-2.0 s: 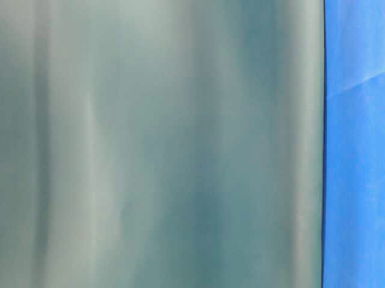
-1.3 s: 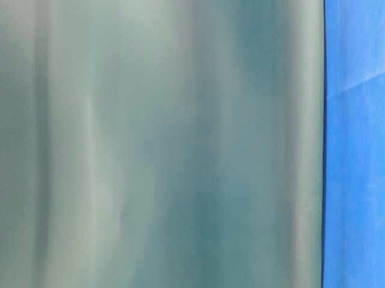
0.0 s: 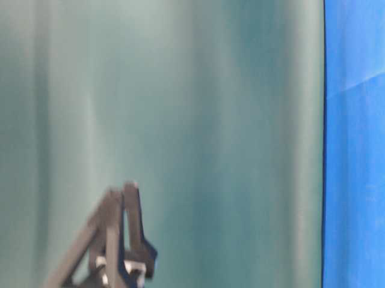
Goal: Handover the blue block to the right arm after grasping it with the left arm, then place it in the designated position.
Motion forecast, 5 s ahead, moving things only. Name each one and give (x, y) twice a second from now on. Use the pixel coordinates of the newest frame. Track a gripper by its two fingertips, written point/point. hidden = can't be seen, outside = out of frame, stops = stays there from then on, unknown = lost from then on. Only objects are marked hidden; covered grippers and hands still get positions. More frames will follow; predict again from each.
left gripper: (115, 190)/(132, 184) (115, 114)/(132, 123) (171, 116)/(181, 125) (227, 136)/(226, 134) (236, 134)/(233, 130) (235, 132)/(232, 128) (235, 132)/(232, 128) (259, 134)/(255, 131) (326, 141)/(320, 138) outside outside

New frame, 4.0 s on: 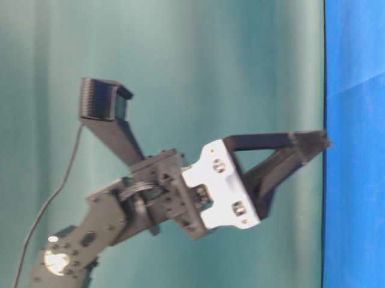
blue block: hidden hidden hidden hidden hidden hidden (275, 163) (204, 161) (187, 159) (187, 159) (180, 159)
left gripper: (329, 142)/(323, 139) outside outside outside outside outside (300, 163)/(295, 161) (226, 159)/(223, 158) (209, 157)/(206, 156) (209, 157)/(206, 156) (201, 155)/(199, 154)

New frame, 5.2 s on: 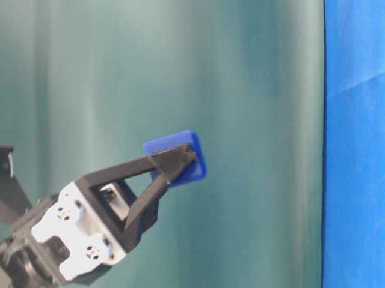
blue block: (175, 159) (148, 174) (121, 189) (104, 197) stops
left gripper: (194, 153)/(193, 154) (160, 165)/(166, 164) (125, 176)/(138, 175) (105, 183)/(122, 182) stops

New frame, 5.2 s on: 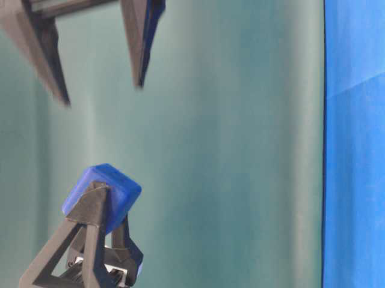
blue block: (102, 198) (100, 198) (99, 198) (101, 198) (102, 198) (104, 199) (107, 151) (100, 89) (93, 56) (95, 57) (100, 56)
left gripper: (101, 183)/(120, 182) (100, 184)/(119, 182) (100, 183)/(119, 182) (102, 183)/(120, 182) (100, 183)/(121, 181) (95, 185)/(121, 178) (94, 185)/(122, 177) stops
right gripper: (68, 105)/(140, 88) (66, 213)/(141, 196) (69, 228)/(143, 213) (80, 230)/(147, 212) (82, 230)/(148, 211) (84, 230)/(150, 211) (89, 184)/(153, 162) (84, 124)/(145, 101) (81, 93)/(137, 69) (90, 89)/(132, 66) (100, 73)/(119, 64)

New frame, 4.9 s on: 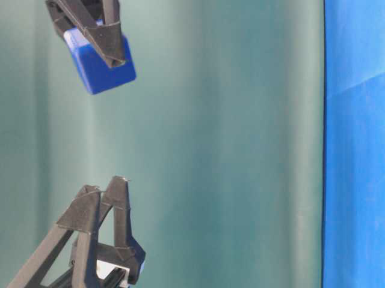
blue block: (100, 57) (100, 54) (103, 53) (104, 53) (112, 50) (137, 40) (165, 25) (171, 27) (186, 33) (282, 82) (361, 124)
right gripper: (99, 74)/(120, 64) (101, 68)/(116, 61) (103, 67)/(117, 61) (104, 67)/(119, 60) (111, 64)/(129, 57) (132, 53)/(157, 44) (156, 39)/(189, 25) (162, 41)/(196, 27) (177, 46)/(214, 30) (272, 96)/(319, 84) (349, 137)/(380, 131)

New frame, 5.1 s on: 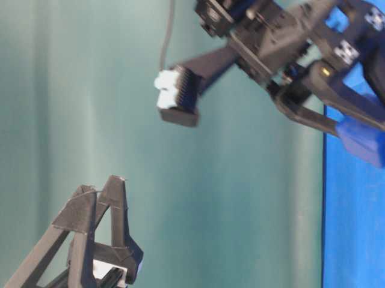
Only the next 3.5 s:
right gripper: (361, 143)/(384, 138) outside outside outside outside (246, 124)/(265, 118) (196, 91)/(206, 81) (147, 58)/(147, 43)

